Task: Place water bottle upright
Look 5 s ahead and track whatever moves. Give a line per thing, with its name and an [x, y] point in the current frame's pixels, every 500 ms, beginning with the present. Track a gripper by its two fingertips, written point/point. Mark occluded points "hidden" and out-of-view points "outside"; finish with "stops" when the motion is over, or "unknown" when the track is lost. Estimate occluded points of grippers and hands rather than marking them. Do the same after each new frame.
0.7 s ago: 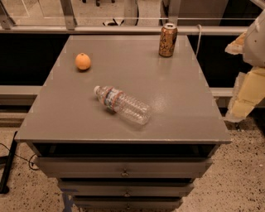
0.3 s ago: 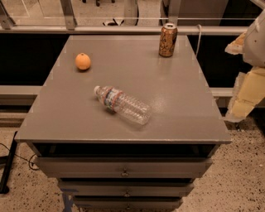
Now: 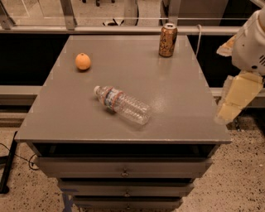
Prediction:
clear plastic water bottle: [123, 106] [123, 106] [123, 106] [123, 106] [123, 106] [123, 105] [121, 95] [119, 83] [121, 73] [121, 63] [121, 57]
robot gripper with yellow fingers: [219, 121]/[219, 51] [171, 122]/[179, 59] [131, 121]/[143, 67] [112, 122]/[129, 74] [104, 121]/[123, 80] [106, 116]/[120, 89] [108, 103]/[117, 87] [107, 90]/[116, 74] [109, 77]/[117, 61] [108, 65]/[116, 49] [108, 60]/[115, 44]

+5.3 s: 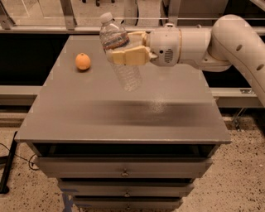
clear plastic water bottle: [121, 54] [122, 56] [123, 60] [126, 70] [127, 79] [131, 84] [133, 85] stops
robot gripper with yellow fingers: [109, 57]/[116, 42] [110, 59]/[116, 43] [112, 64]/[118, 47] [115, 74]/[122, 56] [118, 83]/[125, 65] [122, 87]/[130, 70] [125, 92]/[133, 69] [128, 97]/[137, 65] [130, 103]/[140, 60] [150, 107]/[154, 61] [170, 112]/[168, 62]

